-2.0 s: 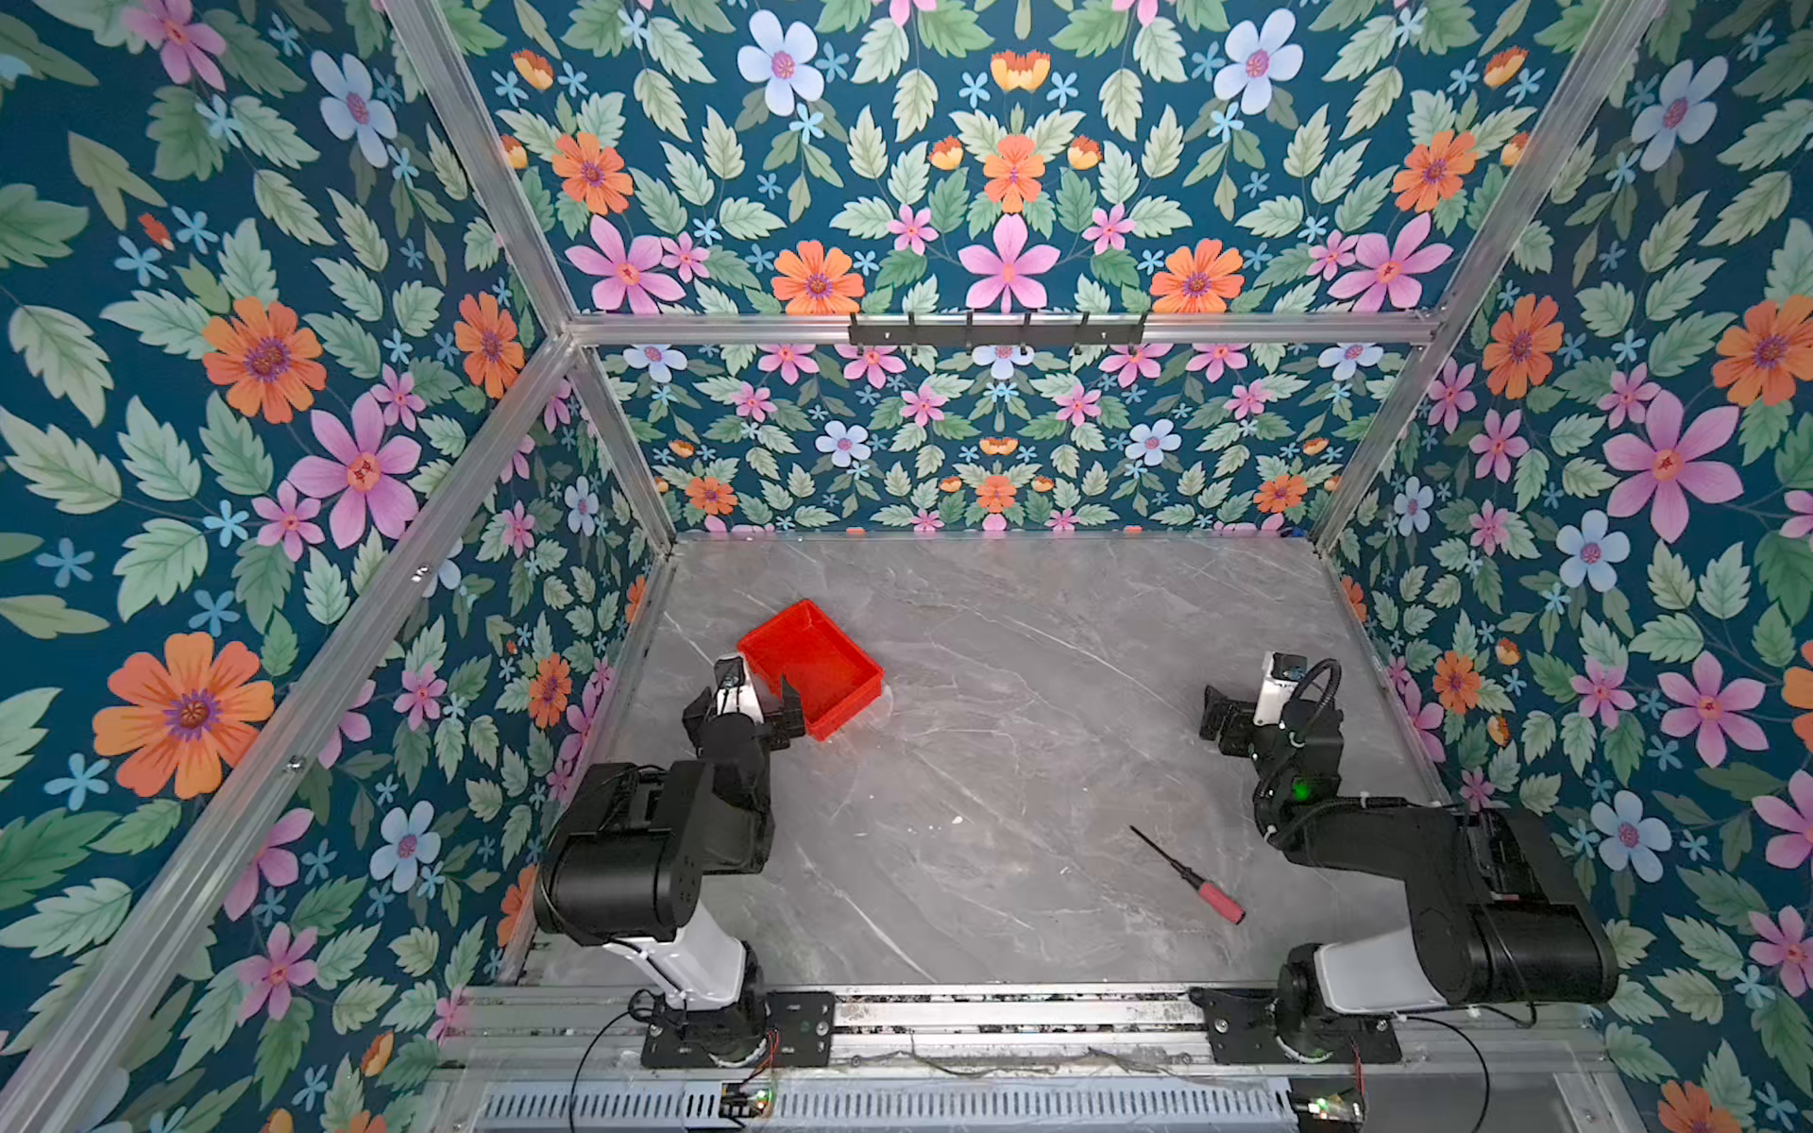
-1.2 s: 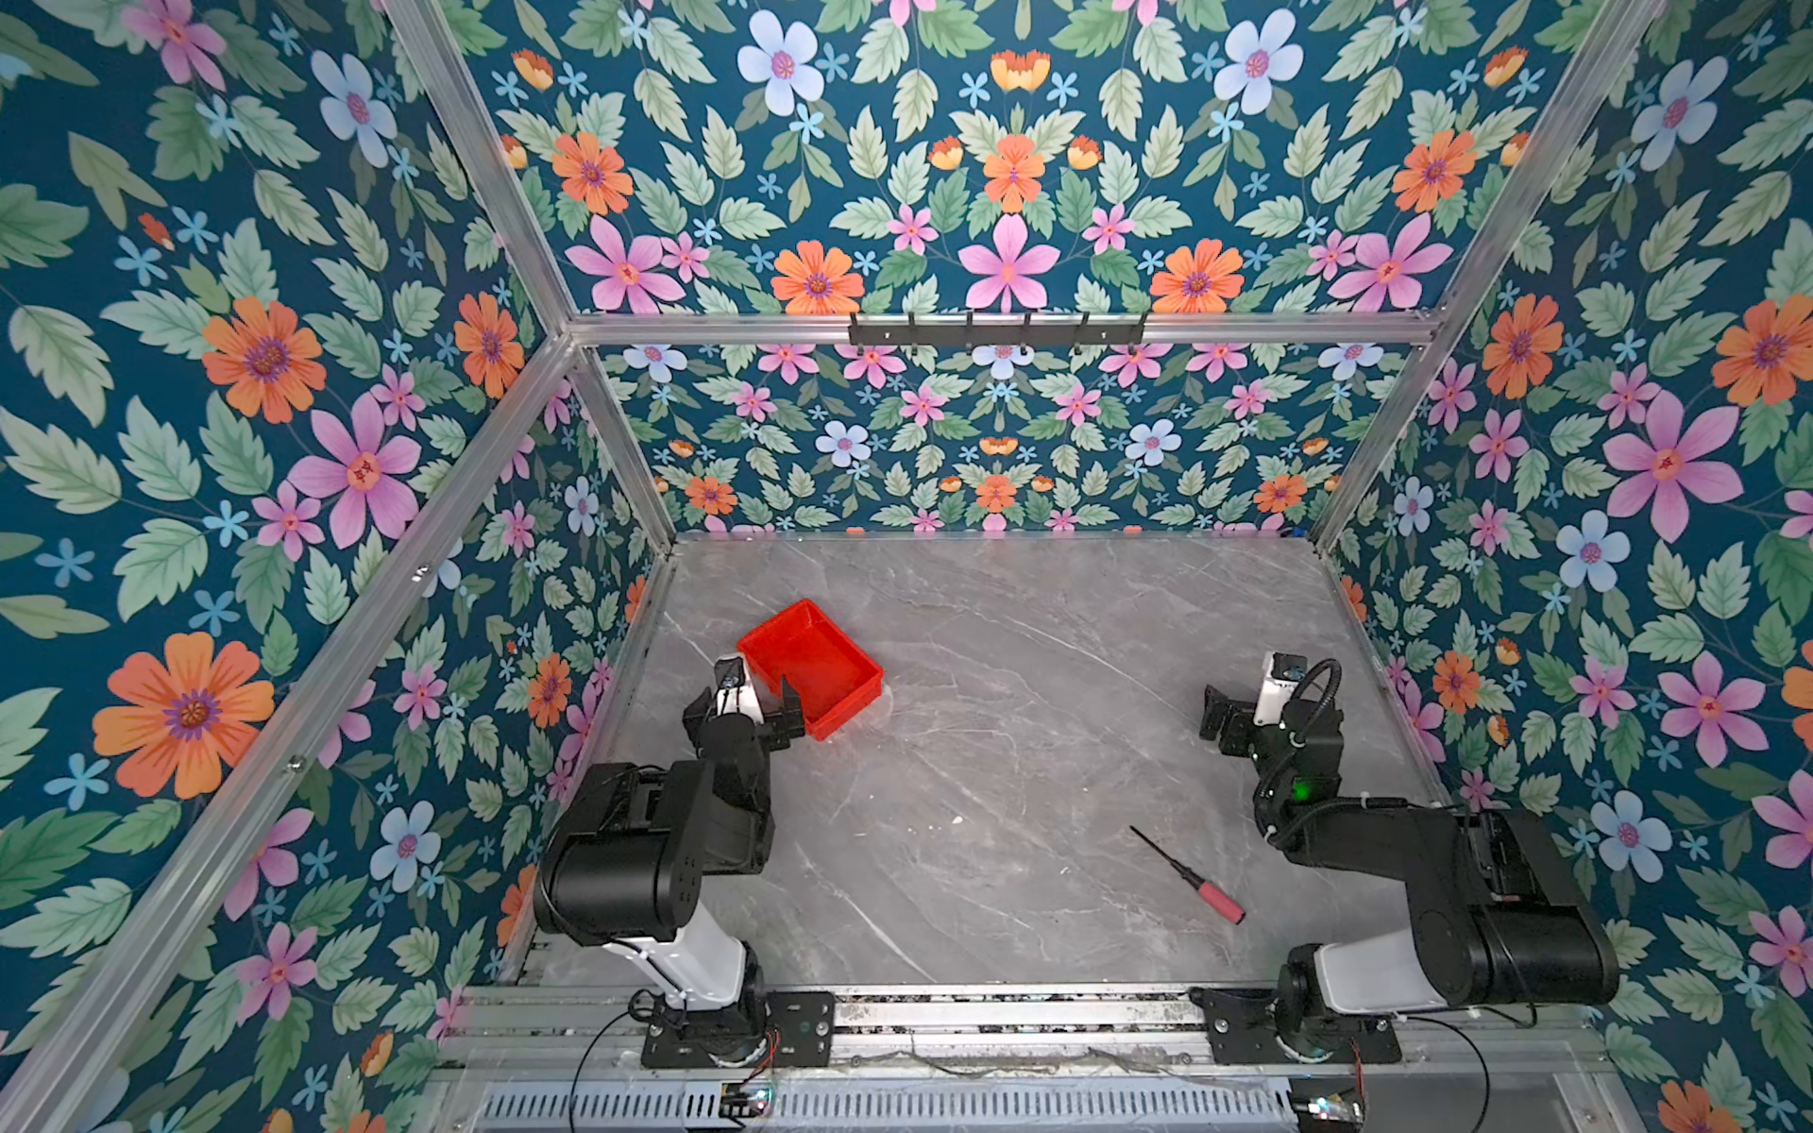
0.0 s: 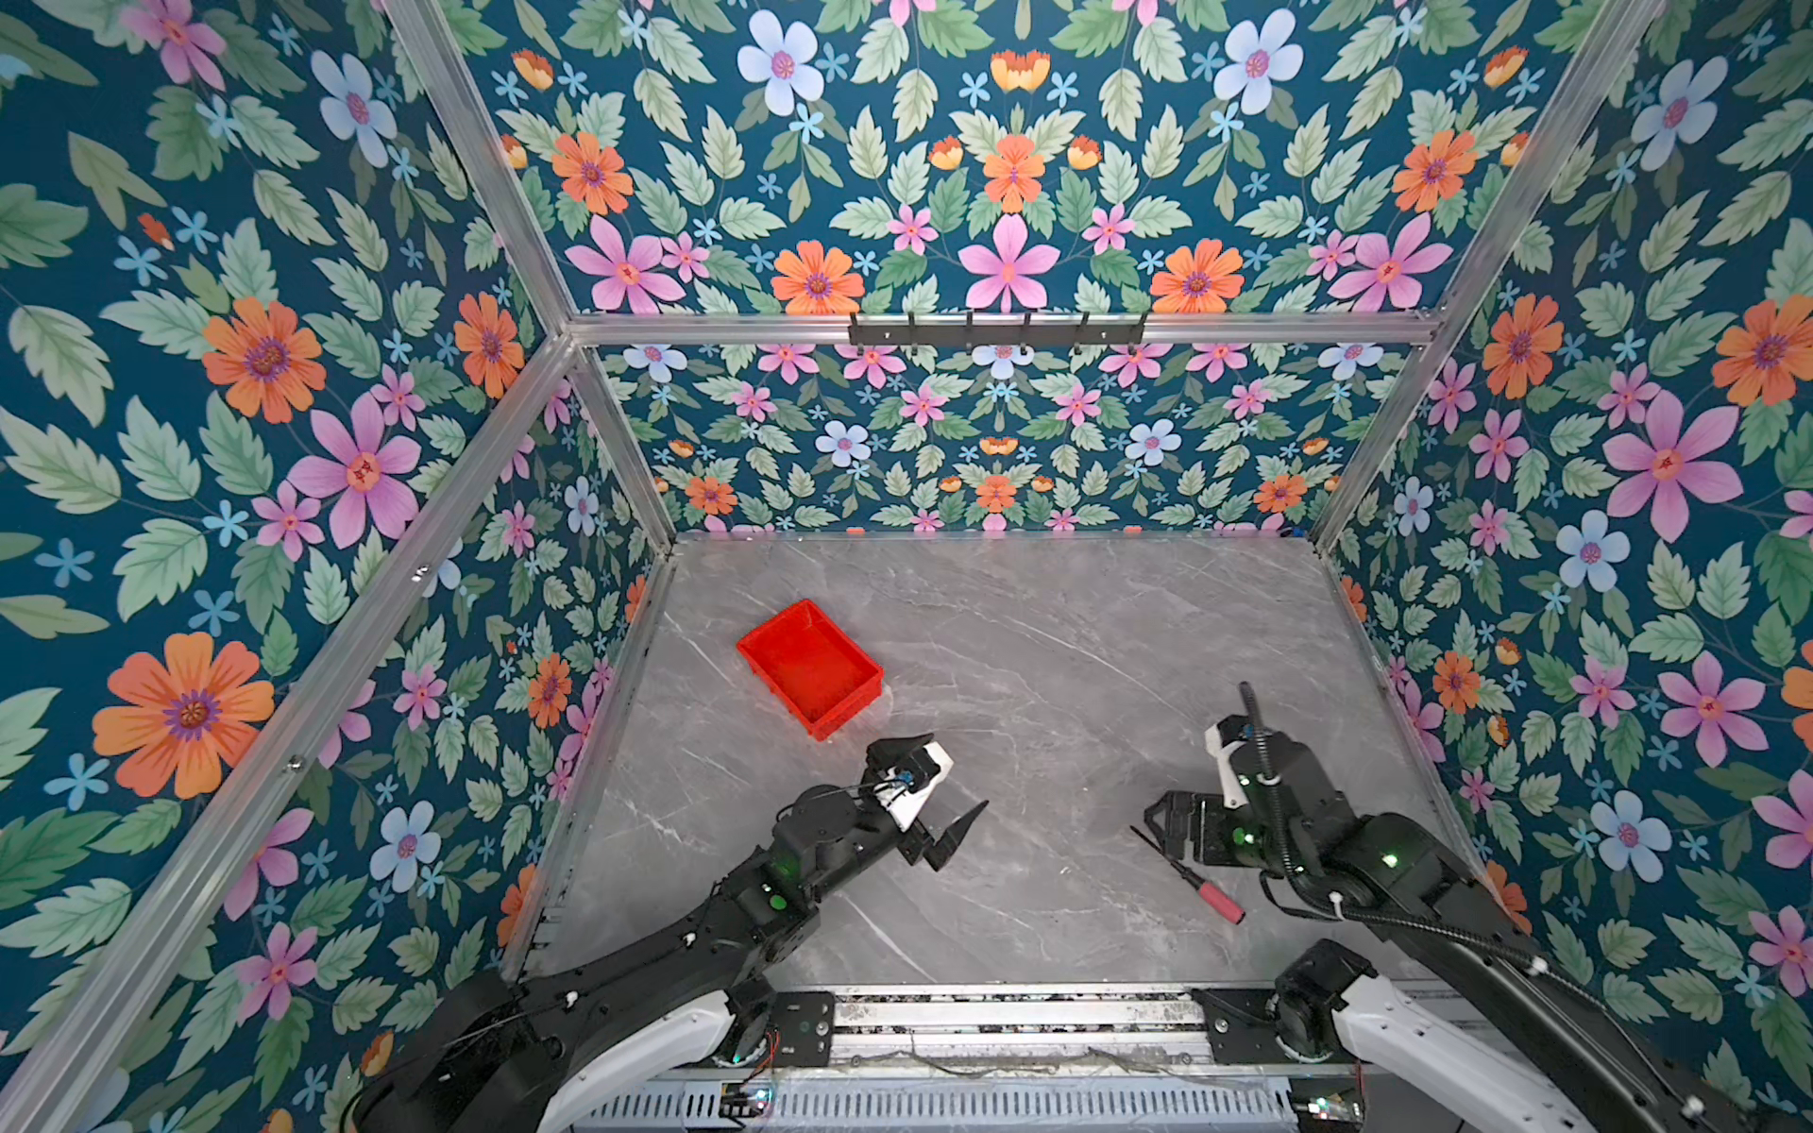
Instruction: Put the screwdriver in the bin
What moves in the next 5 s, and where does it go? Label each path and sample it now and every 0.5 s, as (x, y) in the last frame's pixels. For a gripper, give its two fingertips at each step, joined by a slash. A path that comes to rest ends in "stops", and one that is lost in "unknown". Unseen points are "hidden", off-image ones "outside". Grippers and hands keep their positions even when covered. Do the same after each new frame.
screwdriver with red handle: (1190, 875) (1190, 875) (1190, 875) (1187, 878) (1176, 884) (1174, 837) (1156, 800) (1143, 804) (1114, 790) (1055, 758) (904, 677)
left gripper: (932, 736)/(989, 802) (960, 745)/(1011, 816) (966, 745)/(1020, 813) (972, 742)/(1025, 810) (974, 745)/(1028, 810) (1003, 747)/(1057, 808) (1064, 763)/(1113, 813) (1130, 797)/(1153, 831) (1114, 796)/(1132, 815) (1059, 772)/(1076, 779) (907, 686)/(924, 683)
right gripper: (1144, 816)/(1201, 793) (1161, 878)/(1212, 850) (1156, 872)/(1204, 847) (1159, 870)/(1193, 850) (1164, 864)/(1181, 861) (1164, 831)/(1181, 828) (1150, 791)/(1164, 785) (1138, 795)/(1149, 787) (1124, 800)/(1149, 780) (1108, 807)/(1145, 773) (1079, 820)/(1117, 769)

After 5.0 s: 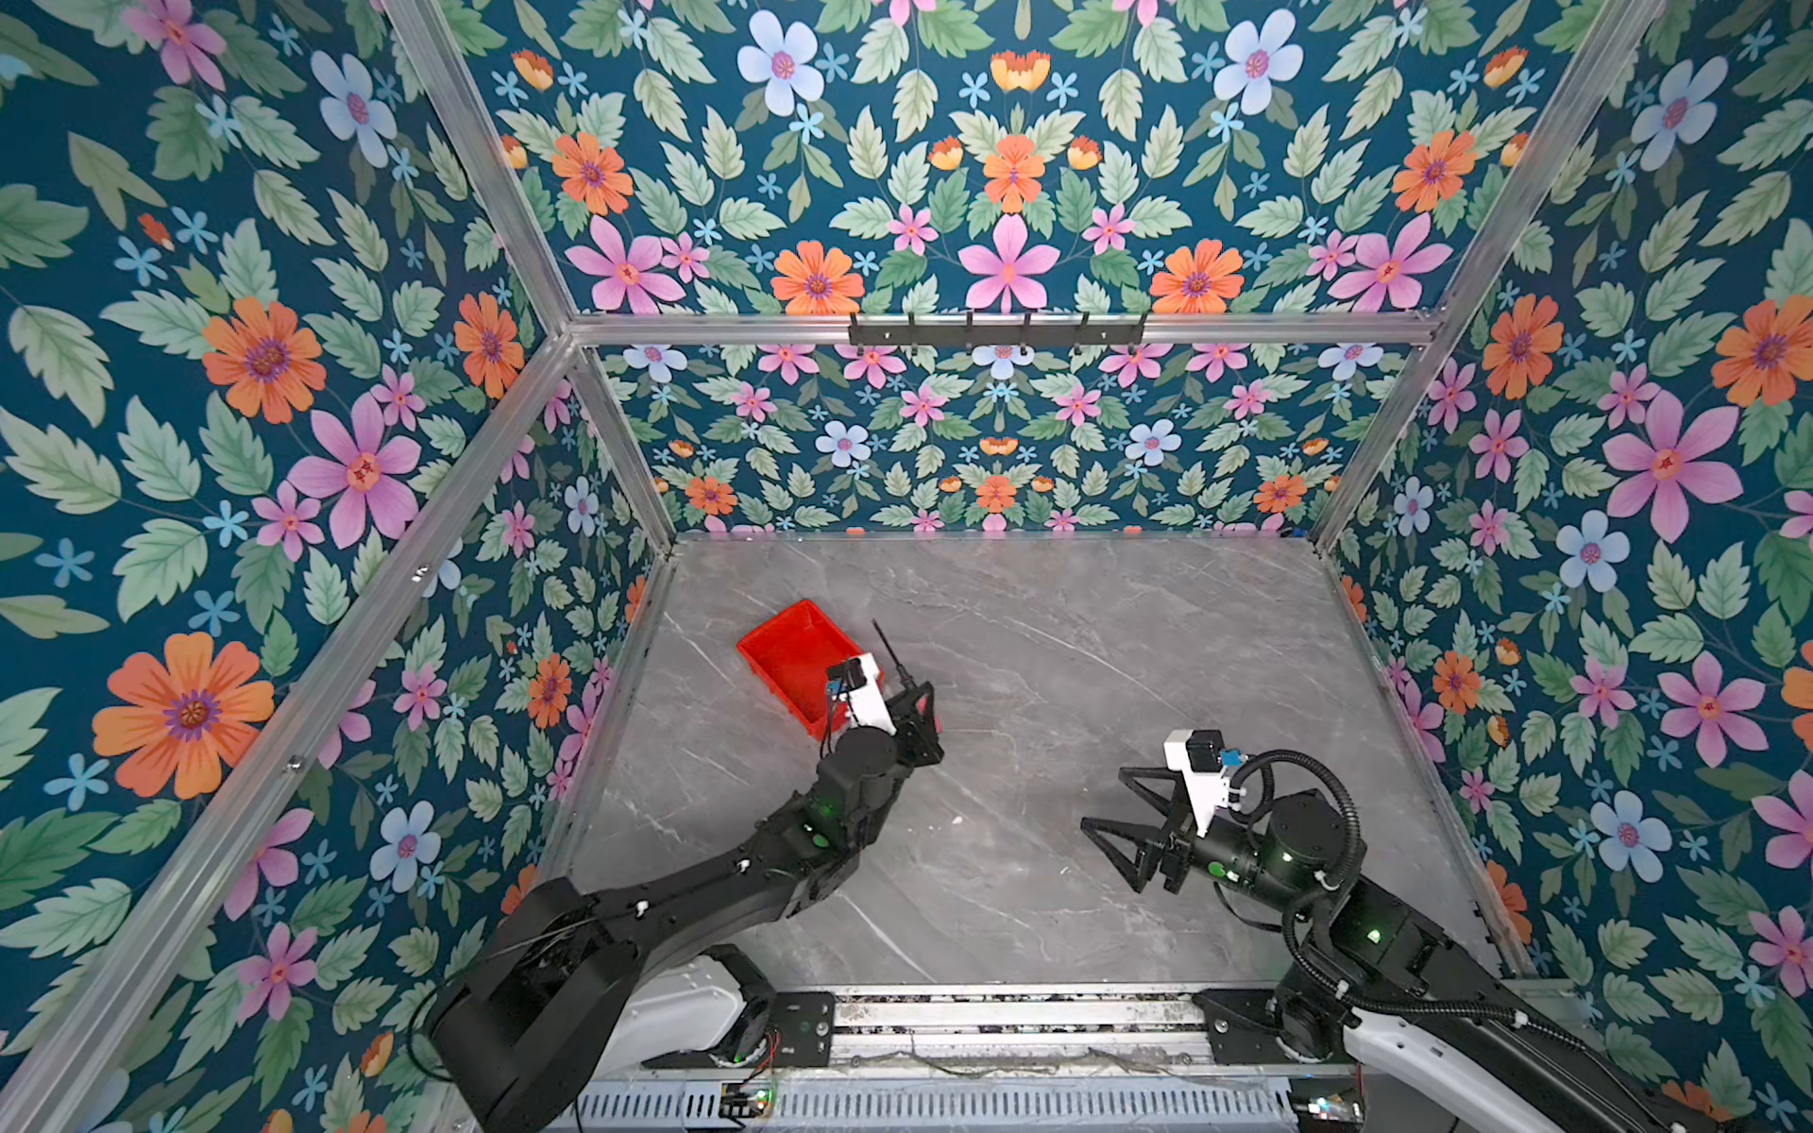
screwdriver with red handle: (904, 677) hidden hidden hidden hidden (802, 677) stops
left gripper: (915, 688)/(932, 685) (814, 659)/(831, 662) (802, 673)/(820, 676) (796, 682)/(816, 685) (762, 664)/(845, 670) (723, 661)/(811, 659) (700, 699)/(786, 690) (700, 745)/(785, 728) (720, 688)/(804, 683) stops
right gripper: (1082, 821)/(1119, 770) (1037, 810)/(1080, 752) (978, 831)/(1018, 759) (988, 825)/(1030, 751) (1023, 803)/(1076, 737) (1087, 738)/(1155, 713) (1159, 693)/(1230, 693) (1193, 663)/(1263, 666) (1207, 691)/(1275, 694) stops

